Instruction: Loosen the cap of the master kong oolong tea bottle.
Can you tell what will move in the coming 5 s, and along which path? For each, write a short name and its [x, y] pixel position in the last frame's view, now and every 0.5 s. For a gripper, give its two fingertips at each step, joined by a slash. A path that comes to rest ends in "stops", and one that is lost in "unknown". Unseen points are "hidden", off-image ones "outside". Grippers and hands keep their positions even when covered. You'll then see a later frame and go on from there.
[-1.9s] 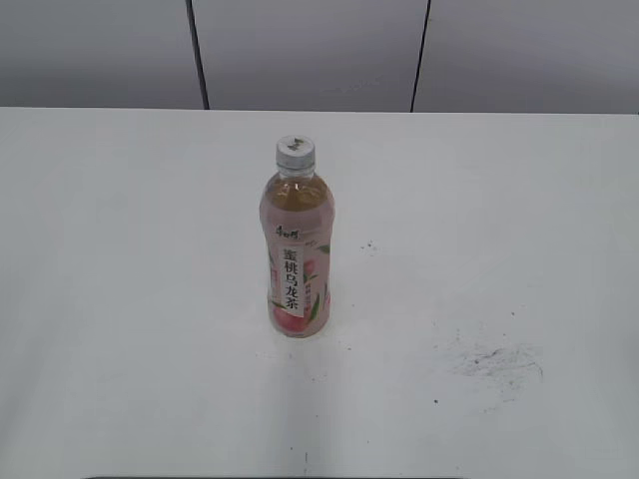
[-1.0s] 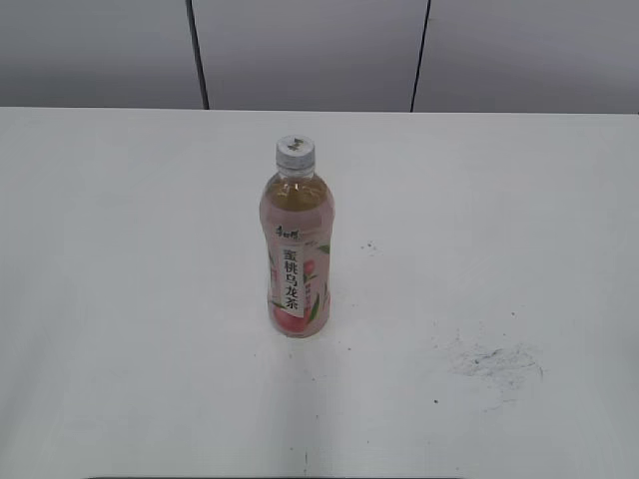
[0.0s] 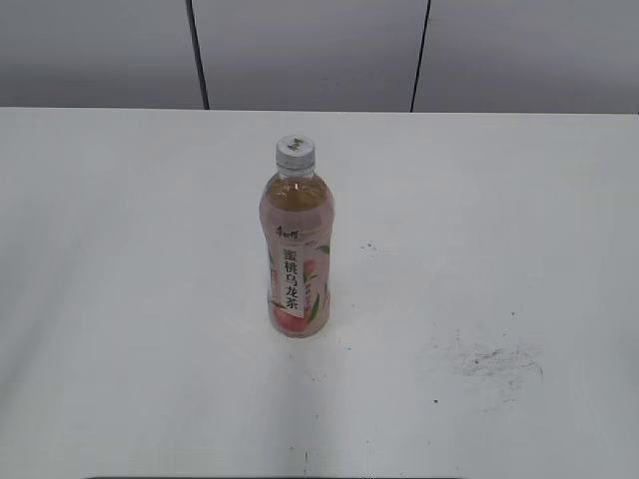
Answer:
peach oolong tea bottle: [298, 245] [298, 245] [298, 245] [298, 245] [298, 245] [298, 245] [298, 245] [300, 238] [373, 222] [372, 243] [371, 249]
white bottle cap: [296, 152] [296, 152] [296, 152] [296, 152] [296, 152] [296, 152] [295, 151] [297, 136] [376, 121] [378, 145] [378, 152]
robot's left gripper: outside outside [45, 159]/[85, 169] [118, 203]/[151, 221] [189, 285]/[226, 321] [233, 271]/[266, 308] [293, 230]/[326, 263] [309, 218]/[331, 239] [381, 207]/[404, 233] [380, 230]/[401, 256] [380, 230]/[401, 256]

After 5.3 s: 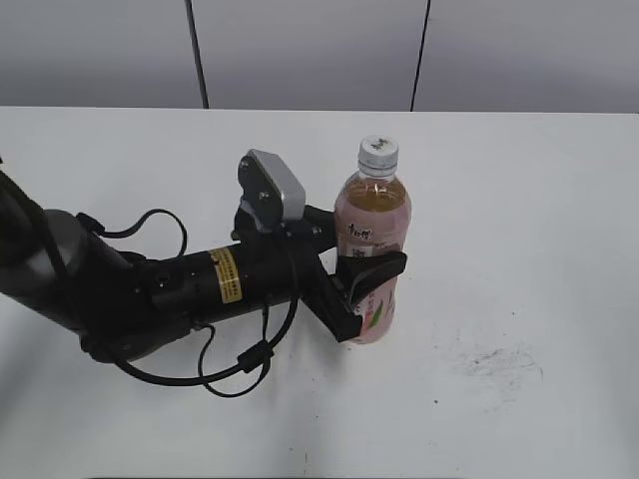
robot's right gripper: outside [633, 149]/outside [408, 130]/[461, 131] [364, 146]/[417, 149] [353, 138]/[405, 142] [351, 148]/[399, 152] [361, 159]/[387, 150] [385, 182]/[378, 154] [380, 194]/[367, 147] [354, 155]/[407, 143] [353, 149]/[405, 150]

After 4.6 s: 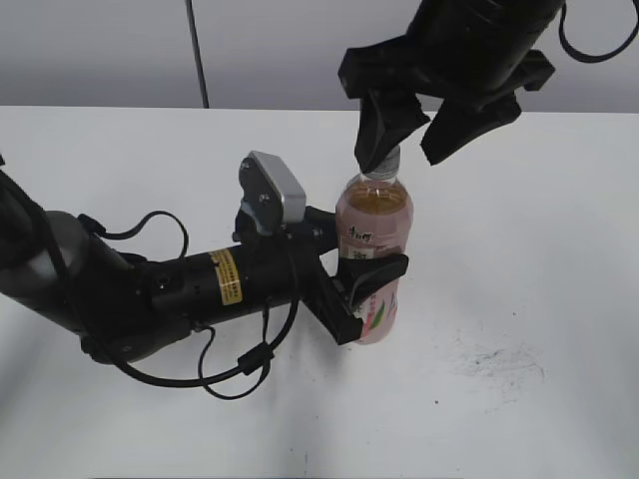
robot's right gripper: [365, 161]/[419, 154] [349, 151]/[401, 151] [364, 160]/[394, 157] [383, 172]/[379, 146] [388, 173]/[375, 145] [386, 174]/[374, 145] [380, 184]/[371, 129] [349, 86]/[412, 80] [347, 140]/[408, 137] stops

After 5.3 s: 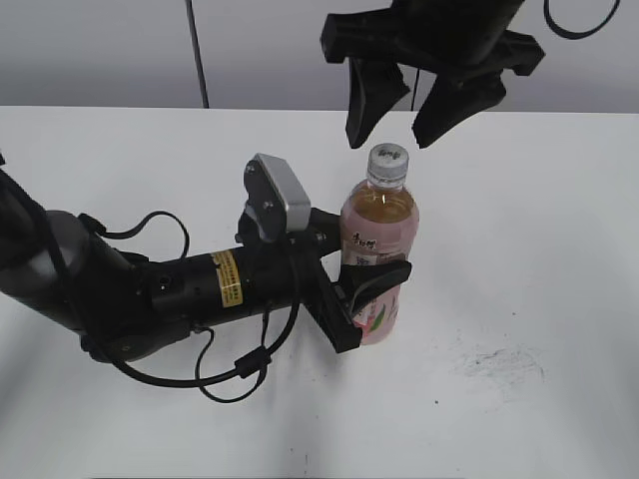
robot's right gripper: [358, 139]/[413, 138] [354, 168]/[408, 168] [378, 174]/[402, 162] [396, 181]/[386, 155] [391, 190]/[380, 150] [365, 97]/[427, 87] [367, 149]/[424, 147] [359, 168]/[411, 167] [381, 179]/[388, 157] [388, 188]/[372, 152] [346, 132]/[387, 102]

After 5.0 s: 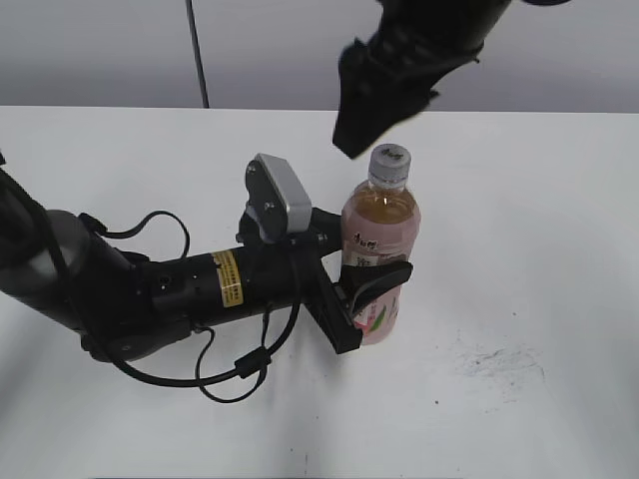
peach oolong tea bottle: [378, 255] [378, 255] [378, 255] [377, 254] [378, 247] [380, 232] [381, 229] [381, 228] [380, 230] [377, 239] [375, 242]
white bottle cap: [389, 163] [389, 162] [388, 161] [388, 160] [386, 152] [383, 135] [385, 130] [388, 129] [384, 132] [378, 143] [373, 148]
robot's left gripper: [387, 235]/[407, 265] [387, 235]/[407, 265] [387, 235]/[407, 264] [387, 234]/[406, 264] [387, 234]/[406, 264] [390, 219]/[410, 249] [391, 215]/[412, 244] [391, 215]/[411, 245] [391, 215]/[411, 245] [387, 227]/[407, 256] [387, 225]/[407, 254]
robot's right gripper: [352, 148]/[384, 111] [349, 129]/[416, 128] [371, 166]/[403, 163] [383, 170]/[390, 148] [392, 172]/[381, 146] [384, 144]/[376, 117] [384, 139]/[377, 113] [386, 138]/[385, 112] [391, 137]/[380, 110] [374, 161]/[357, 135] [378, 157]/[360, 131]

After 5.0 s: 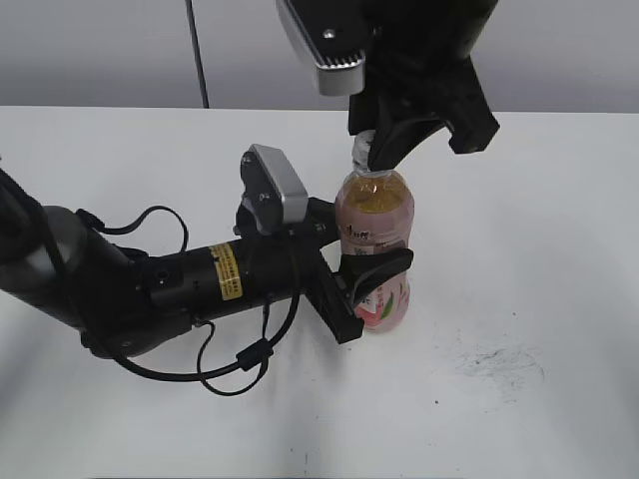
white bottle cap: [373, 148] [372, 145] [373, 154] [370, 151] [379, 126] [422, 178] [475, 258] [527, 338] [542, 360] stops
robot's left gripper: [387, 224]/[407, 254] [388, 223]/[408, 252] [386, 232]/[405, 262] [386, 233]/[405, 262] [387, 235]/[406, 265] [387, 235]/[406, 265] [387, 236]/[406, 266] [387, 236]/[406, 266] [382, 239]/[406, 278] [359, 234]/[383, 272] [320, 263]/[344, 305]
robot's right gripper: [377, 156]/[360, 130] [375, 154]/[361, 127] [375, 164]/[363, 138] [369, 161]/[359, 135] [373, 144]/[367, 117] [486, 122]/[506, 109] [547, 326]/[570, 317] [528, 361]/[559, 350] [520, 366]/[568, 349] [523, 360]/[572, 343] [531, 333]/[582, 317]

